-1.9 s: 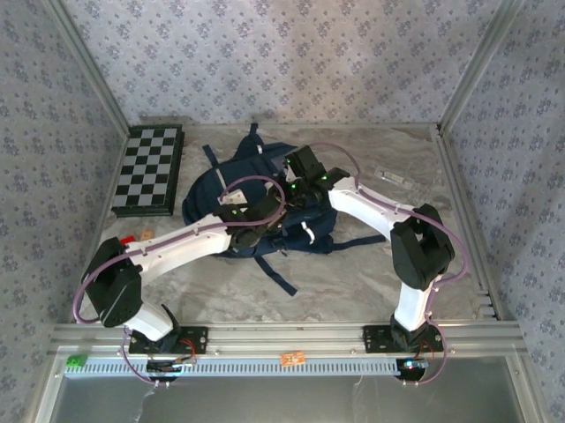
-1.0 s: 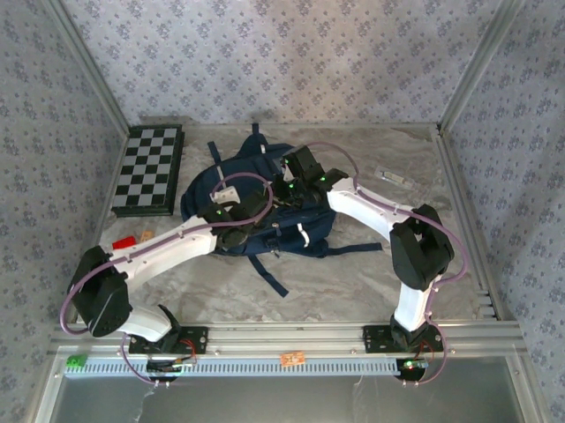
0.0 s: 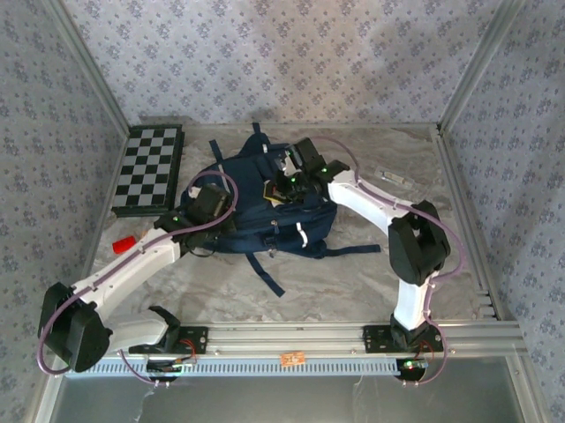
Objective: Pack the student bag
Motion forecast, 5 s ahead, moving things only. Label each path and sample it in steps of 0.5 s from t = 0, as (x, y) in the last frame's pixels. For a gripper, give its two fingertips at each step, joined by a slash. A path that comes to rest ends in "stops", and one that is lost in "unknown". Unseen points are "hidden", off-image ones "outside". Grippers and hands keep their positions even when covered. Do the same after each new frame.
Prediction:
robot's left gripper: (225, 221)/(225, 221) (271, 222)/(271, 222) (271, 222)/(271, 222) (237, 220)/(237, 220) (275, 225)/(275, 225) (279, 226)/(279, 226) (262, 235)/(262, 235) (237, 229)/(237, 229) (227, 224)/(235, 224) (245, 226)/(266, 223) (261, 204)/(284, 200)
robot's right gripper: (267, 195)/(268, 195) (276, 173)/(288, 178) (272, 204)/(276, 207) (285, 201)/(285, 201) (298, 177)/(307, 183) (300, 189)/(304, 194) (307, 188)/(307, 188) (313, 187)/(313, 188) (314, 183)/(322, 190) (377, 179)/(394, 192) (394, 165)/(413, 177)

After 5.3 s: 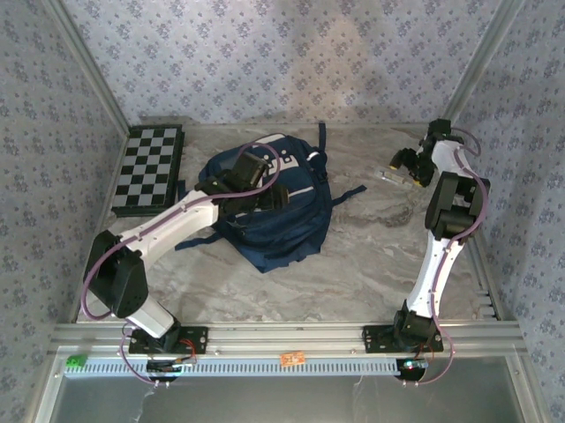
clear plastic case: (394, 179) hidden (407, 213) (401, 215) (395, 218) (395, 218) (394, 218) (389, 220) (384, 227) (379, 237) (375, 239)
robot's left gripper: (259, 202)/(282, 198) (248, 203)/(272, 198) (241, 202)/(265, 196) (239, 202)/(263, 196) (236, 207)/(260, 201) (233, 208)/(257, 201) (230, 208)/(255, 201) (229, 210)/(253, 202) (227, 214)/(251, 205) stops
robot's right gripper: (395, 168)/(413, 180) (384, 179)/(402, 192) (379, 184)/(399, 197) (400, 193)/(422, 209) (381, 203)/(404, 218) (382, 198)/(407, 207) (377, 206)/(404, 213) (371, 211)/(399, 217) (369, 213)/(397, 221) (359, 235)/(386, 240) (366, 240)/(384, 243)

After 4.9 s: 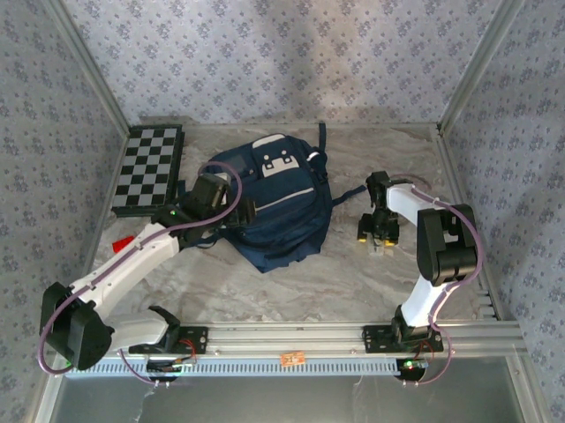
clear plastic case: (376, 240) (372, 235) (367, 231) (361, 231) (352, 226) (319, 206) (301, 199) (288, 199) (285, 198) hidden hidden
robot's left gripper: (223, 212)/(249, 209) (231, 208)/(259, 213) (262, 213)/(285, 229) (268, 203)/(283, 215) (274, 192)/(275, 193) (282, 184)/(282, 184) (284, 185)/(285, 185) (283, 182)/(283, 182) (282, 184)/(284, 184) (238, 212)/(251, 201) (250, 215)/(253, 210)
robot's right gripper: (365, 240)/(385, 243) (368, 238)/(382, 240) (360, 233)/(374, 235) (352, 239)/(366, 240) (346, 236)/(359, 237) (308, 211)/(322, 214) (292, 198)/(306, 204) (290, 202)/(298, 207) (290, 201)/(297, 206) (314, 224)/(323, 228) (310, 230)/(320, 234)

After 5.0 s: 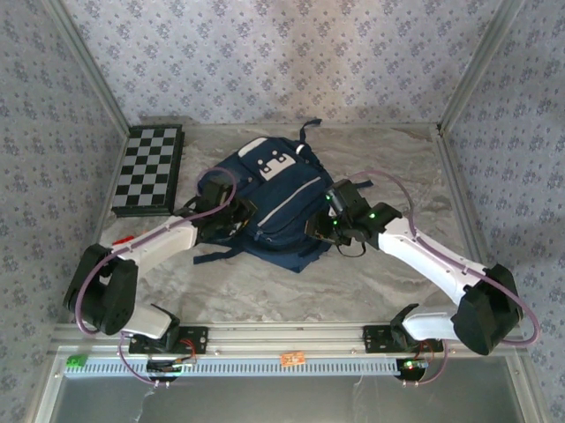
navy blue backpack: (270, 204) (288, 204) (295, 205) (294, 205) (290, 204) (284, 202) (278, 200) stops
robot's left gripper: (250, 215)/(253, 210) (275, 214)/(275, 214) (281, 215)/(282, 215) (280, 212)/(280, 212) (277, 212)/(277, 212) (265, 209)/(265, 209) (249, 208)/(256, 198) (256, 235)/(262, 224) (261, 220)/(261, 220) (240, 200)/(240, 200) (232, 205)/(240, 192)
robot's right gripper: (310, 230)/(320, 234) (292, 229)/(308, 231) (292, 233)/(308, 236) (296, 230)/(309, 233) (297, 233)/(303, 234) (305, 233)/(305, 233) (285, 233)/(285, 233) (281, 234)/(281, 234) (287, 230)/(288, 230) (306, 222)/(306, 222) (284, 232)/(284, 232)

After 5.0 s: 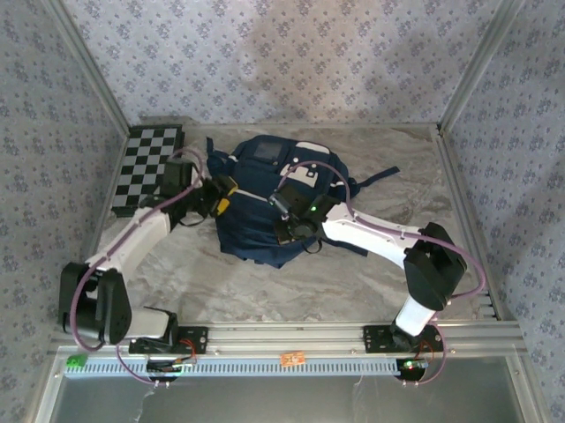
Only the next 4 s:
robot's left gripper: (228, 201)/(236, 188) (260, 216)/(265, 202) (253, 232)/(261, 215) (257, 215)/(257, 215) (244, 205)/(245, 203) (154, 214)/(182, 195) (148, 225)/(179, 216) (154, 207)/(184, 203) (155, 206)/(185, 201)
robot's right gripper: (284, 232)/(285, 232) (286, 232)/(286, 232) (285, 230)/(286, 230) (293, 227)/(293, 227) (301, 208)/(305, 207) (375, 200)/(409, 205) (391, 216)/(421, 224) (375, 202)/(405, 203) (376, 201)/(405, 202)

